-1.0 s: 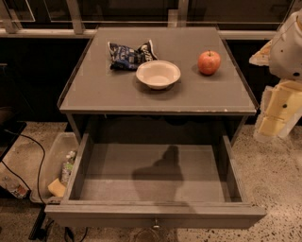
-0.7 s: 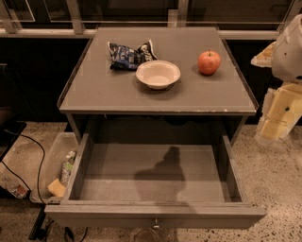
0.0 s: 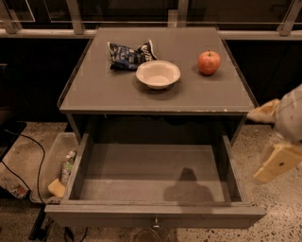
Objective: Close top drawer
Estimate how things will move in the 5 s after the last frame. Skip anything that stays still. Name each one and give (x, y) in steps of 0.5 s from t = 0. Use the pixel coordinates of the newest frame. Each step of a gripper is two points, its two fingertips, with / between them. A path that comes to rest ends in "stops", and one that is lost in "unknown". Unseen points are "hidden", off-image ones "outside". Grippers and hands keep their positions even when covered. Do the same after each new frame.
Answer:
gray top drawer: (156, 173) (156, 173) (156, 173) (156, 173) (156, 173) (156, 173) (156, 173) (156, 173) (156, 173) (156, 168) (156, 156)
yellow two-finger gripper: (247, 116)/(254, 179) (245, 160)/(248, 190) (245, 172)/(247, 181) (238, 192)/(240, 200) (231, 212)/(232, 220) (223, 225)/(224, 232) (215, 224)/(215, 231) (210, 224)/(210, 230) (210, 225)/(210, 232) (209, 210)/(208, 238) (206, 189)/(200, 225)

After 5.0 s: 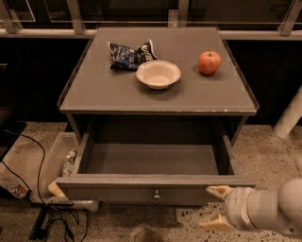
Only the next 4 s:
gray top drawer: (156, 156) (156, 152) (156, 148) (156, 145) (156, 145) (157, 137) (157, 134) stops
yellow two-finger gripper: (206, 189)/(200, 225) (204, 184)/(199, 208) (202, 179)/(199, 192) (201, 175)/(198, 184) (202, 172)/(195, 192) (210, 156)/(194, 203) (210, 150)/(192, 203) (207, 150)/(191, 197) (203, 149)/(189, 190)

